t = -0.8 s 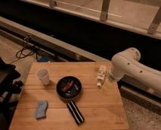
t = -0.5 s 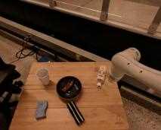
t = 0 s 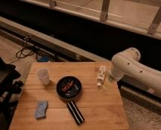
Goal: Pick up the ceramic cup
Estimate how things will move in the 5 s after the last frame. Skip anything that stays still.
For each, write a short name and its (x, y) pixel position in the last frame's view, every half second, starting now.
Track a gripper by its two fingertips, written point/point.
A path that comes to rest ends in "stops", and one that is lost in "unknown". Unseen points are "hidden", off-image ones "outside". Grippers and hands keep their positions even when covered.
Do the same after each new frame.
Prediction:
robot gripper: (105, 91)/(103, 84) (103, 89)/(101, 83) (101, 87)/(100, 81) (99, 85)/(98, 79) (97, 84)/(97, 78) (95, 82)/(96, 76) (93, 80)/(94, 75) (91, 78)/(93, 73) (89, 77)/(91, 71) (86, 76)/(89, 70) (81, 76)/(84, 70)

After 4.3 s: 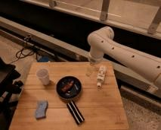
robot gripper: (88, 76)/(91, 70) (83, 76)/(86, 70) (79, 75)/(82, 70) (74, 75)/(77, 70) (70, 75)/(73, 70) (65, 75)/(68, 70) (61, 75)/(64, 70) (56, 75)/(59, 70) (52, 75)/(55, 70) (47, 75)/(50, 70) (43, 75)/(46, 70)

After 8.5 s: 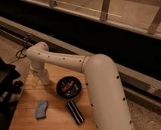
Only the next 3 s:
white cup: (44, 77) (44, 77) (43, 78) (41, 79) (41, 80) (40, 78) (39, 77)
robot gripper: (34, 87)/(41, 79) (37, 86)/(41, 80) (38, 84)/(40, 81) (38, 82)/(39, 80) (37, 79)/(39, 78) (36, 77)/(38, 76) (36, 76)/(37, 75)

